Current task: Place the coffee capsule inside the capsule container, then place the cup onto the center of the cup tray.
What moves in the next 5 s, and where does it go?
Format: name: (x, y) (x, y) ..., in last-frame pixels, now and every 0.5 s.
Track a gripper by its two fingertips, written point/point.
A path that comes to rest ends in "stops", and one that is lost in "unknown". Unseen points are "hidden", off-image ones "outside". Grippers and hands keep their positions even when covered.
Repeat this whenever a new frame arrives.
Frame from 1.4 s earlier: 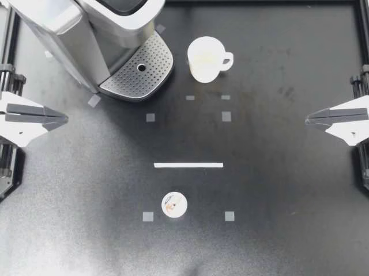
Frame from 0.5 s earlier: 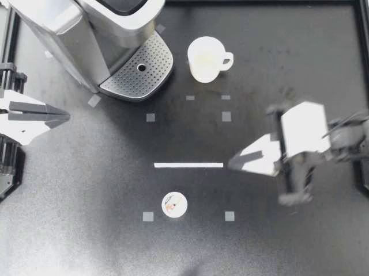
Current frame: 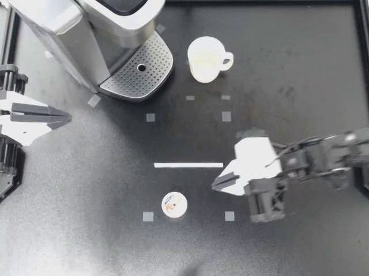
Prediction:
white coffee capsule: (174, 205) (174, 205) (174, 205) hidden hidden hidden hidden (194, 179) (210, 158) (220, 148) (230, 138)
robot's left gripper: (65, 117)/(64, 119) (68, 120)/(67, 122) (68, 122)/(68, 124) (66, 121)/(66, 123) (66, 121)/(66, 123) (66, 121)/(66, 123) (74, 123)/(74, 125) (122, 106)/(122, 108) (130, 69)/(130, 70) (146, 48)/(146, 49) (140, 39)/(140, 40)
robot's right gripper: (219, 185)/(219, 182) (215, 215)/(208, 170) (200, 221)/(193, 177) (187, 225)/(180, 181) (179, 226)/(173, 182) (177, 224)/(171, 185) (176, 218)/(172, 190) (196, 195)/(194, 164) (220, 161)/(220, 131) (237, 149)/(238, 119) (238, 149)/(239, 120)

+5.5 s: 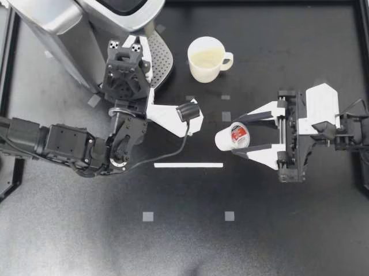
white coffee capsule: (232, 136) (233, 137) (232, 136) (232, 136) (231, 135) (229, 133) (223, 116) (195, 54) (171, 14) (156, 10) (149, 9)
silver coffee machine lid: (121, 8) (119, 6) (114, 2) (113, 1) (112, 1) (106, 1) (100, 1) stops
robot's left gripper: (133, 27)/(134, 28) (130, 19)/(130, 20) outside outside outside outside outside outside outside stops
robot's right gripper: (238, 150)/(239, 121) (238, 150)/(239, 121) (238, 150)/(239, 121) (237, 150)/(239, 120) (236, 149)/(237, 120) (236, 146)/(237, 117) (233, 140)/(234, 108) (209, 53)/(219, 14) (166, 30)/outside (153, 24)/outside (147, 24)/outside

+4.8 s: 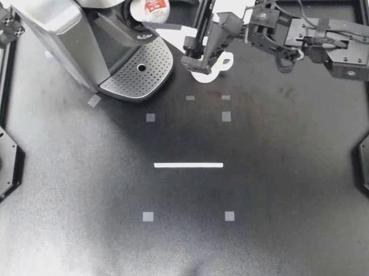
white coffee capsule: (150, 9) (148, 10) (146, 10) (143, 12) (142, 13) (142, 13) (139, 11) (134, 7) hidden hidden hidden
silver coffee machine lid: (100, 1) (100, 1) (100, 1) (100, 1) (100, 1) (100, 1) (103, 1) (110, 4) (116, 6) (121, 8) (121, 8)
robot's left gripper: outside outside outside outside outside outside outside outside outside (125, 2)/(126, 3) outside
robot's right gripper: (148, 24)/outside (147, 24)/outside (143, 25)/outside (138, 30)/outside (145, 29)/outside (198, 35)/outside (242, 28)/outside (258, 28)/outside (261, 29)/outside (264, 29)/outside (253, 37)/(263, 3)

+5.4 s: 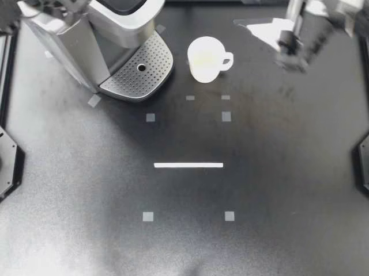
cream cup with handle: (208, 59) (208, 59) (208, 59) (208, 59) (208, 59) (208, 59) (208, 59) (207, 60) (202, 59) (182, 56) (161, 57)
robot's right gripper: (237, 24)/outside (243, 37)/(244, 12) (237, 55)/(238, 24) (232, 59)/(234, 29) (229, 68)/(230, 39) (228, 71)/(230, 43) (227, 72)/(229, 47) (225, 72)/(225, 56) (224, 64)/(224, 60) (197, 65)/(197, 60) (178, 62)/(179, 58)

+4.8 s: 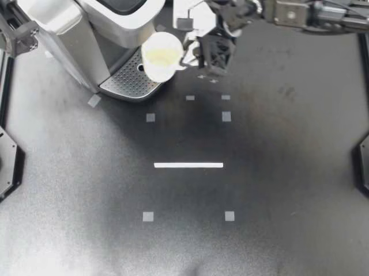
cream cup with handle: (164, 57) (156, 57) (151, 56) stops
robot's right gripper: (183, 62)/(183, 58) (176, 62)/(176, 58) (168, 61)/(168, 57) (166, 60)/(166, 55) (167, 70)/(167, 46) (190, 70)/(191, 45) (220, 67)/(222, 56) (227, 67)/(229, 56) stops

